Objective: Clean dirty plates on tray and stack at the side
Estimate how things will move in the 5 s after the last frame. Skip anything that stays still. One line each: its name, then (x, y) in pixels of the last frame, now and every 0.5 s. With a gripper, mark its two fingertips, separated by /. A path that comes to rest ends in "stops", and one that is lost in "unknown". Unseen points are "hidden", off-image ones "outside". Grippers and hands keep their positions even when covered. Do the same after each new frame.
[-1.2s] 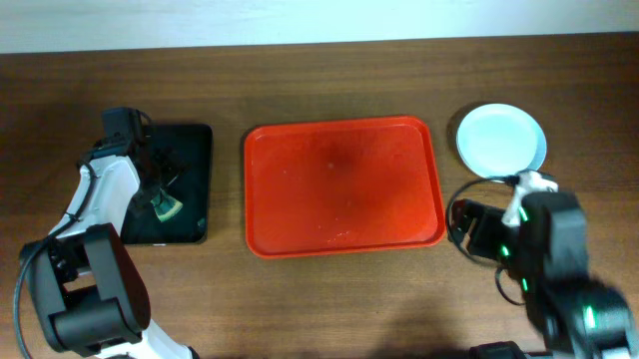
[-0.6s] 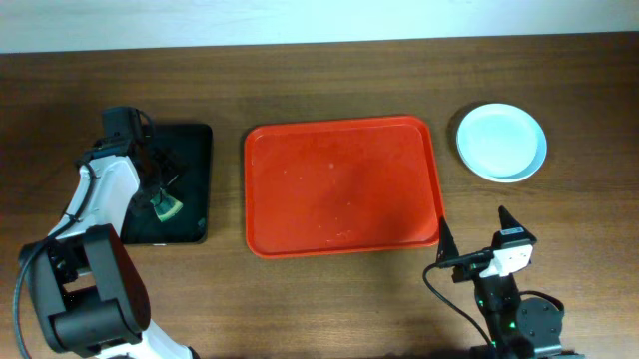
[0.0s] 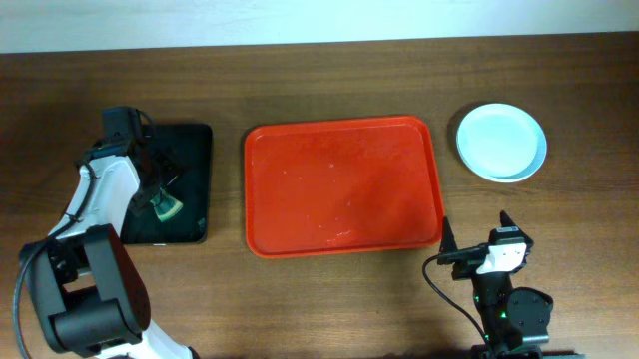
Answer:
robot's left gripper: (148, 200)/(181, 168) (148, 200)/(181, 168) (148, 200)/(181, 167) (112, 162)/(168, 147) (133, 209)/(196, 208) (142, 227)/(199, 220) (144, 233)/(199, 224) stops

